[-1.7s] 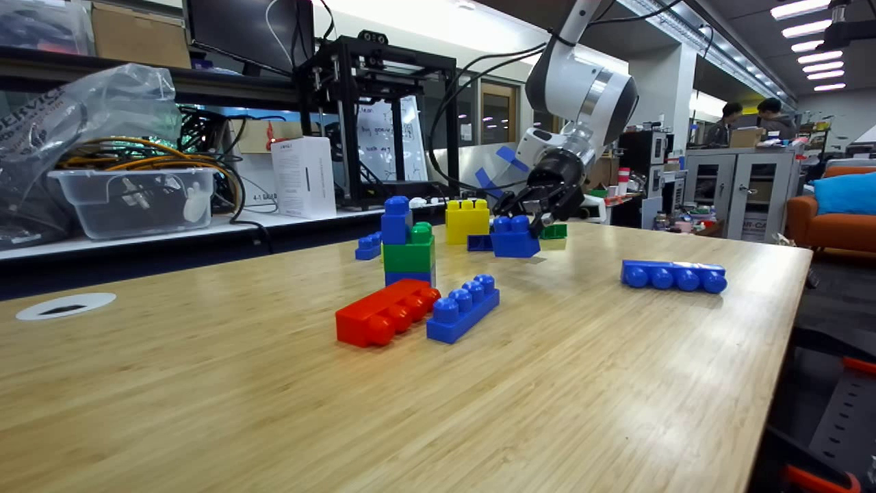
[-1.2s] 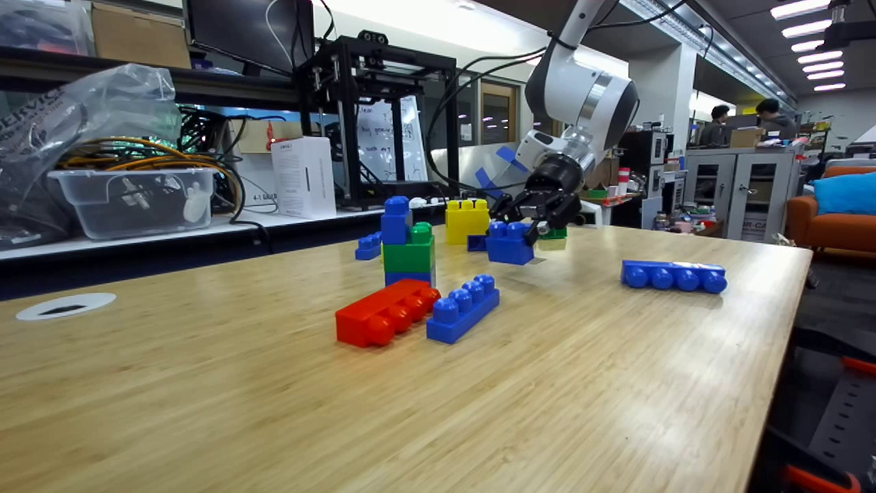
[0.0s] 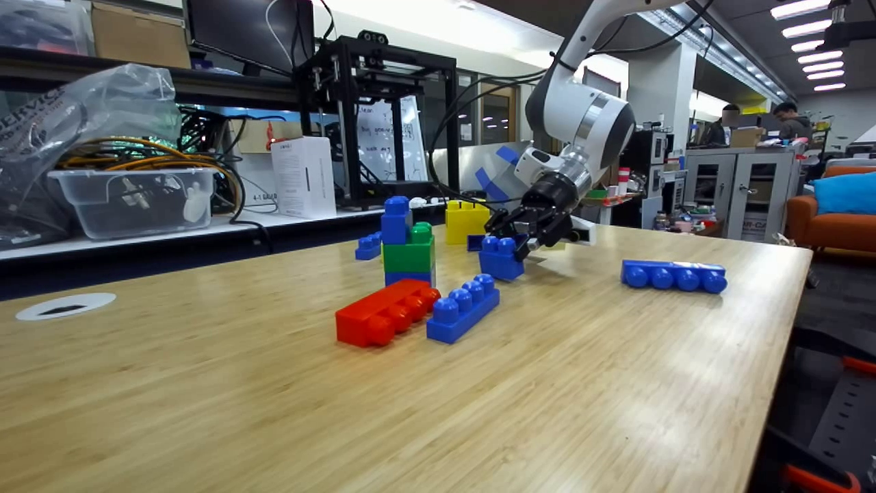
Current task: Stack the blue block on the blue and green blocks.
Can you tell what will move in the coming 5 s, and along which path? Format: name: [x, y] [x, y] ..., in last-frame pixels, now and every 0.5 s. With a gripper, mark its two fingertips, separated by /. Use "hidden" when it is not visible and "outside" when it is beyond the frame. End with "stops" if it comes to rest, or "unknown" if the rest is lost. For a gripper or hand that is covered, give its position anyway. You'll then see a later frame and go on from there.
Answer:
gripper: [487, 255]/[519, 261] [485, 255]/[520, 262] [486, 243]/[531, 252] [495, 180]/[547, 185] [483, 134]/[522, 124] [481, 132]/[504, 112] [481, 144]/[502, 122] [481, 143]/[505, 120] [481, 143]/[505, 120] [472, 177]/[500, 160] [470, 211]/[503, 203]

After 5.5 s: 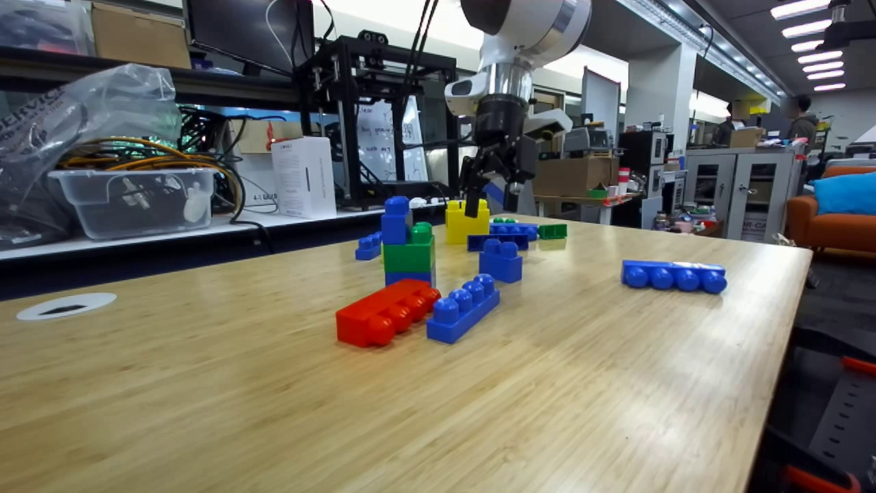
small blue block: [500, 262] [500, 262] [500, 262] [501, 262] [501, 262] [501, 262] [501, 262] [501, 262] [504, 263] [488, 245] [475, 202]
gripper: [473, 217]/[509, 213] [472, 239]/[511, 237] [478, 243]/[520, 242] [483, 248]/[528, 247] [479, 246]/[524, 249] [480, 248]/[524, 251] [485, 253]/[529, 256] [486, 259]/[530, 262] [490, 262]/[521, 265] [476, 246]/[505, 250] [457, 197]/[481, 198]

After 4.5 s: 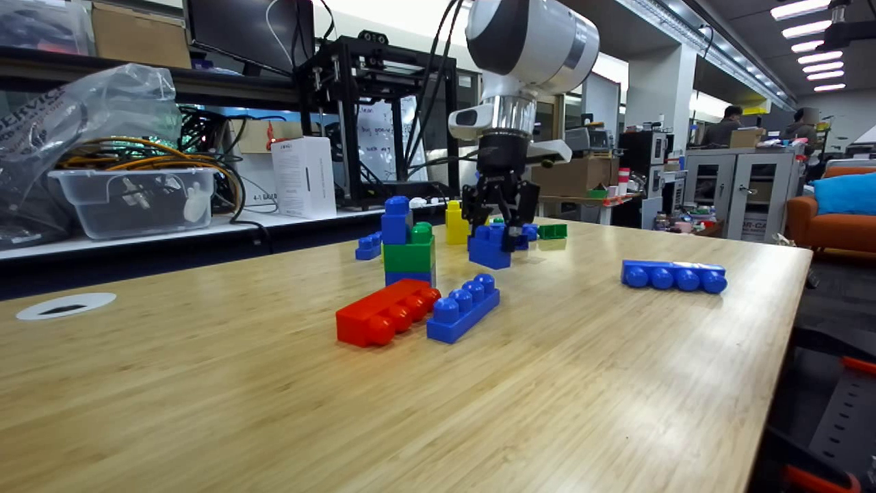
small blue block: [489, 248] [476, 205] [464, 167] [451, 160] [441, 160] [437, 160] [437, 160] [436, 162] [435, 166] [433, 171] [432, 177]
gripper: [478, 249]/[508, 253] [456, 199]/[482, 200] [456, 172]/[475, 168] [447, 168]/[459, 161] [439, 172]/[445, 159] [438, 173]/[443, 159] [438, 173]/[443, 159] [437, 172]/[441, 158] [427, 169]/[427, 160] [433, 172]/[432, 167] [438, 185]/[439, 183]

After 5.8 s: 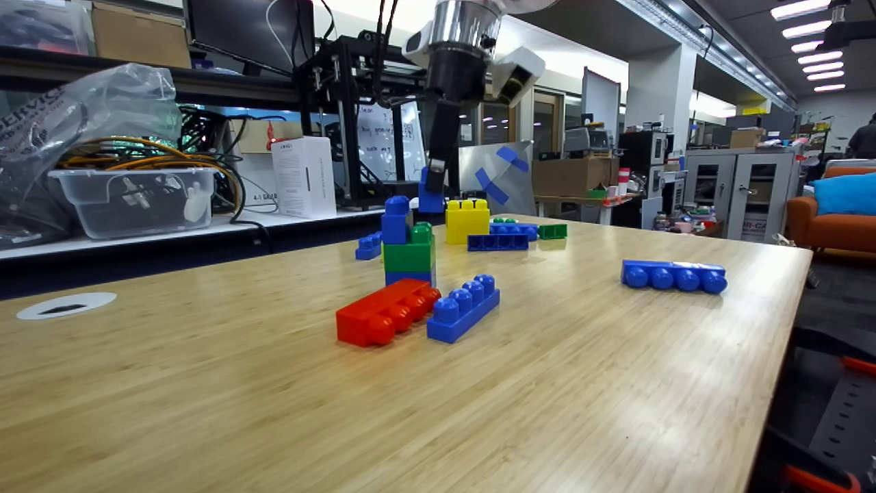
small blue block: [431, 190] [423, 191] [415, 192] [408, 193] [408, 189] [411, 189] [417, 192] [417, 195] [415, 199] [413, 202] [412, 205]
gripper: [433, 194]/[433, 193] [423, 196]/[422, 195] [416, 196]/[412, 195] [415, 197]/[410, 196] [414, 192]/[410, 191] [417, 192]/[413, 191] [424, 195]/[420, 194] [422, 198]/[419, 197] [420, 201]/[417, 201] [418, 205]/[414, 206] [416, 205]/[412, 207]

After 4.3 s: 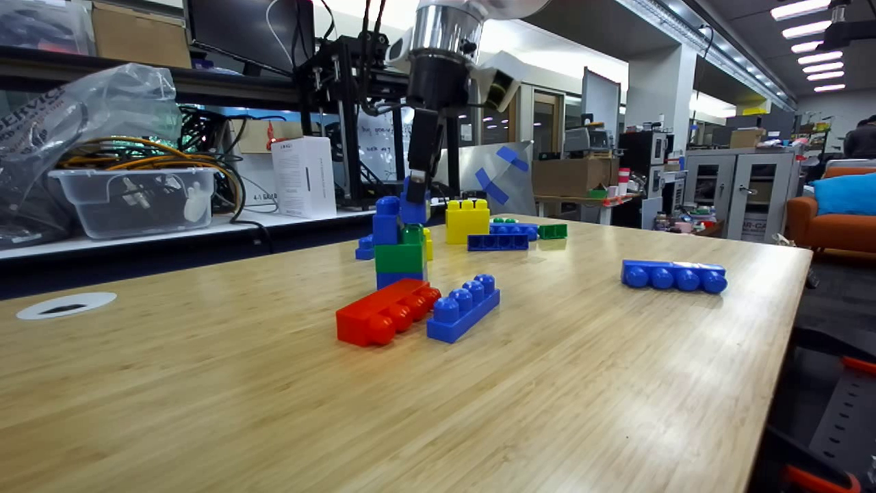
small blue block: [413, 201] [412, 204] [411, 206] [411, 211] [411, 217] stops
gripper: [419, 203]/[416, 203] [417, 206]/[413, 207] [416, 206]/[413, 208] [415, 211]/[413, 214] [416, 215]/[414, 219] [413, 220]/[411, 223] [412, 220]/[409, 224] [412, 216]/[408, 221] [404, 193]/[400, 196] [406, 156]/[402, 153] [440, 145]/[435, 130]

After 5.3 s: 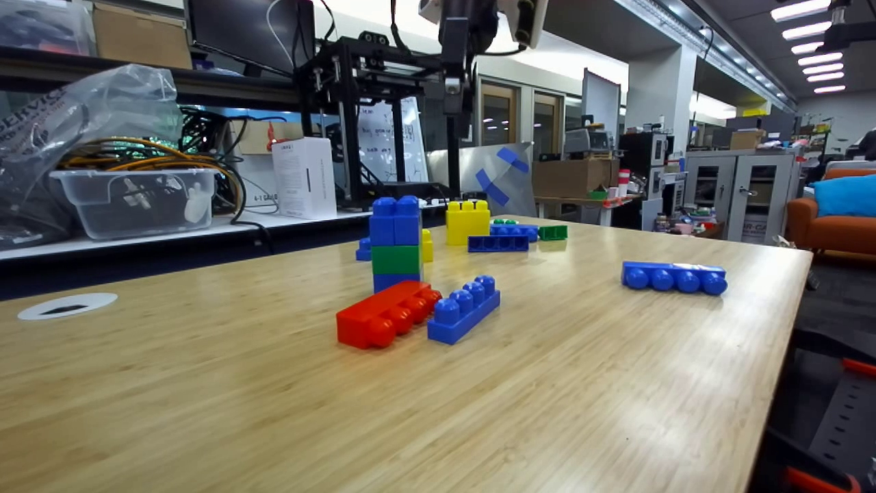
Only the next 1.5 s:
gripper: [459, 136]/[452, 117] [486, 133]/[475, 111] [506, 140]/[493, 119] [527, 146]/[514, 126]

